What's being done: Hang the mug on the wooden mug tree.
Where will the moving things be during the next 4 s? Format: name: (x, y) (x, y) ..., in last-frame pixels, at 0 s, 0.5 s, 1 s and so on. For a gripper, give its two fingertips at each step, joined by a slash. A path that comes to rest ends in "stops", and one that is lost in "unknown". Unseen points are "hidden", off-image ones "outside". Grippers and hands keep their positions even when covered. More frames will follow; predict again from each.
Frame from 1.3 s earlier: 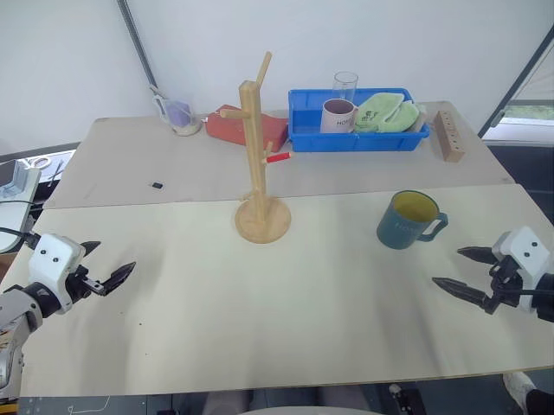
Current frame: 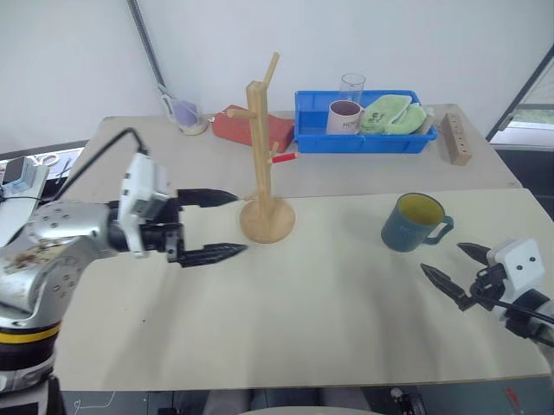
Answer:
teal mug with yellow interior: (415, 222) (415, 222) (415, 222) (413, 221) (402, 216) (327, 190) (297, 186) (282, 184) (271, 190)
left gripper: (240, 198)/(248, 246) (303, 217)/(302, 269) (330, 227)/(324, 280) (328, 225)/(322, 278) (293, 216)/(296, 265) (229, 205)/(246, 242) (221, 199)/(243, 234) (227, 186)/(250, 221) (203, 180)/(227, 214)
right gripper: (457, 244)/(421, 264) (473, 242)/(430, 248) (473, 237)/(433, 238) (454, 230)/(432, 231) (432, 212)/(426, 216) (340, 155)/(339, 161) (301, 145)/(300, 150) (285, 131)/(286, 157) (331, 137)/(327, 175)

